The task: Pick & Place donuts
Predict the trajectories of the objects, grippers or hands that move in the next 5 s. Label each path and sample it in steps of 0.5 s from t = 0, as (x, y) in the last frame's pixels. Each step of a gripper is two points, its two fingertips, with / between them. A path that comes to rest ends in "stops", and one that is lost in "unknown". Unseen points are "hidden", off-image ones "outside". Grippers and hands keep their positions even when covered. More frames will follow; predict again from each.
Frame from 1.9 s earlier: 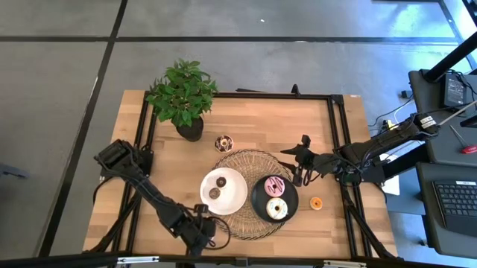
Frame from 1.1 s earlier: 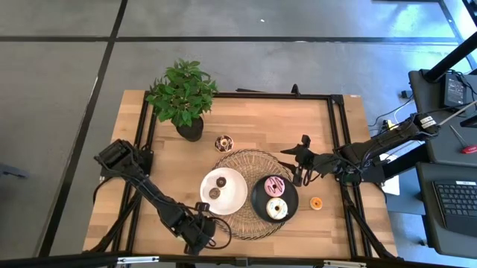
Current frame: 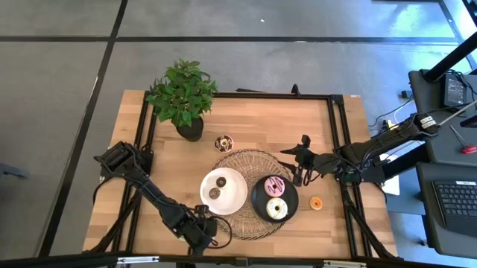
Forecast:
robot's left gripper: (209, 232)/(209, 237) (213, 229)/(213, 229) (229, 194)/(229, 194) (228, 192)/(228, 193) (228, 191)/(228, 192) (227, 191)/(228, 192) (227, 190)/(228, 192) (225, 187)/(226, 192) (226, 186)/(227, 193) (227, 183)/(228, 189) (201, 211)/(203, 217)

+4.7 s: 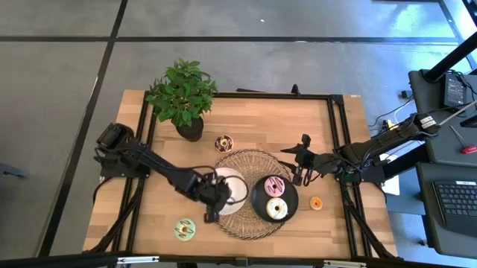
green frosted donut: (185, 229) (185, 229) (185, 229) (185, 229) (185, 229) (185, 229) (185, 229) (186, 228) (197, 220) (221, 214) (240, 207)
robot's left gripper: (221, 198)/(221, 204) (192, 218)/(194, 225) (183, 219)/(185, 225) (181, 218)/(184, 226) (180, 218)/(184, 228) (179, 217)/(184, 227) (180, 217)/(184, 226) (181, 219)/(183, 224) (192, 211)/(193, 215) (221, 202)/(221, 205) (257, 187)/(256, 190)

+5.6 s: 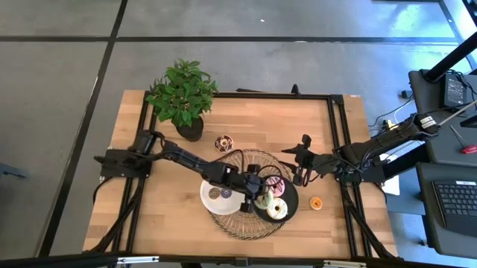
robot's left gripper: (265, 191)/(264, 194) (264, 191)/(264, 194) (264, 190)/(263, 196) (264, 189)/(263, 197) (253, 188)/(251, 196) (248, 194)/(245, 203) (242, 188)/(239, 196) (238, 187)/(234, 196) (238, 186)/(235, 195) (238, 186)/(234, 195) (228, 181)/(225, 190)
robot's right gripper: (279, 161)/(281, 152) (279, 161)/(282, 152) (279, 161)/(282, 152) (279, 161)/(282, 152) (283, 180)/(284, 172) (306, 192)/(311, 187) (316, 202)/(322, 197) (318, 203)/(325, 198) (318, 203)/(323, 199) (320, 202)/(321, 201) (326, 201)/(327, 200)

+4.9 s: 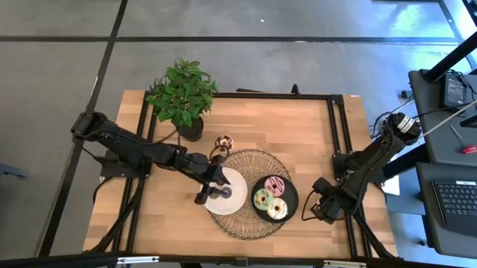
small orange donut: hidden hidden (251, 177) (245, 174) (239, 170) (236, 167) (235, 165) (235, 165) (235, 166) (231, 174) (227, 184)
robot's left gripper: (230, 184)/(227, 193) (226, 179)/(223, 188) (225, 180)/(223, 189) (225, 181)/(223, 190) (224, 170)/(225, 178) (234, 169)/(236, 177) (233, 163)/(236, 171) (233, 165)/(235, 169) (234, 169)/(235, 169) (225, 182)/(225, 183) (223, 191)/(223, 191)
robot's right gripper: (325, 203)/(325, 202) (299, 187)/(299, 187) (256, 177)/(257, 176) (245, 167)/(245, 166) (240, 170)/(240, 170) (237, 165)/(237, 164) (237, 164)/(237, 163) (237, 165)/(238, 164) (238, 166)/(238, 164) (252, 166)/(253, 156) (255, 166)/(257, 157)

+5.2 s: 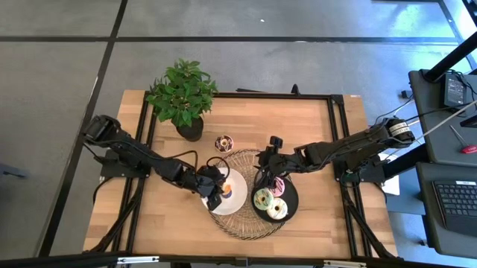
small orange donut: (225, 188) (225, 188) (225, 188) (224, 188) (224, 188) (223, 188) (221, 188) (221, 188) (219, 188) stops
robot's left gripper: (223, 191)/(224, 192) (223, 192)/(223, 192) (223, 191)/(223, 191) (222, 191)/(223, 191) (222, 191)/(223, 192) (221, 191)/(223, 193) (220, 187)/(223, 192) (219, 188)/(222, 193) (215, 188)/(218, 193) (211, 187)/(214, 192) (207, 186)/(211, 191)

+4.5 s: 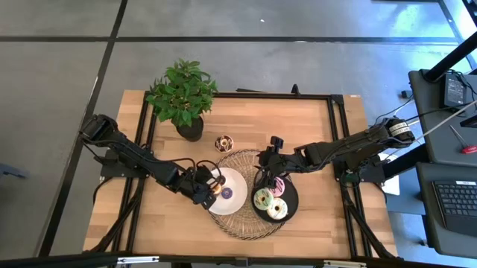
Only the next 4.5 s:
robot's left gripper: (211, 187)/(214, 192) (207, 186)/(211, 191) (205, 186)/(209, 191) (208, 185)/(211, 190) (209, 185)/(213, 190) (210, 186)/(213, 191) (212, 187)/(215, 192) (212, 188)/(214, 194) (211, 172)/(214, 179) (213, 161)/(217, 167)
robot's right gripper: (255, 166)/(257, 157) (255, 166)/(257, 157) (255, 166)/(257, 157) (255, 166)/(257, 157) (255, 166)/(257, 157) (255, 166)/(257, 157) (255, 166)/(257, 156) (254, 166)/(256, 156) (240, 159)/(243, 150) (244, 157)/(247, 148)

